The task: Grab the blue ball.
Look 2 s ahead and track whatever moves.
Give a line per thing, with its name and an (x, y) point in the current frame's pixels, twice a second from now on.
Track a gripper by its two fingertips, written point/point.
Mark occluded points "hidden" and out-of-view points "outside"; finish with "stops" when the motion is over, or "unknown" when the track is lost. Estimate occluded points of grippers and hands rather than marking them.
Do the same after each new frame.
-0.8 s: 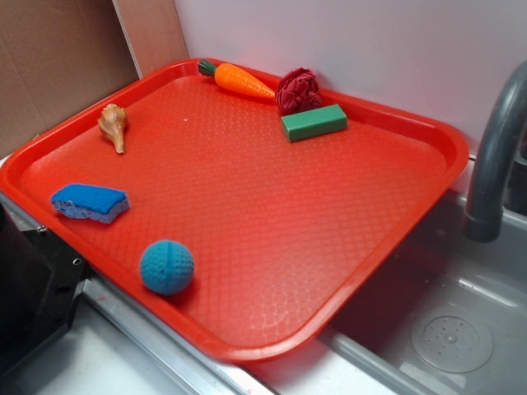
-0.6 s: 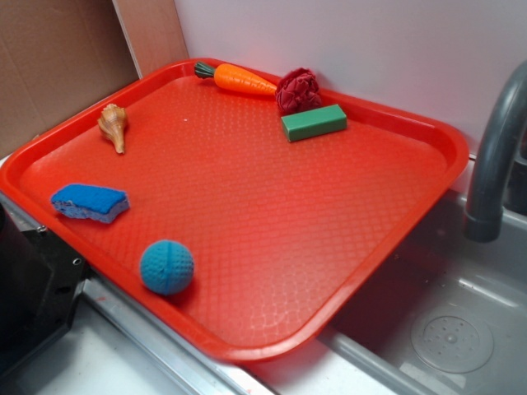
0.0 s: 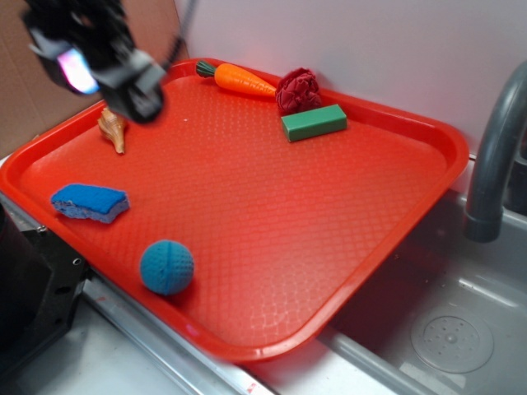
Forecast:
blue ball: (167, 267) (167, 267) (167, 267) (172, 267) (119, 224)
robot's right gripper: (104, 100)/(152, 122) (159, 212)/(205, 242) (145, 258)/(181, 293) (162, 281)/(188, 311) (119, 221)/(134, 240)

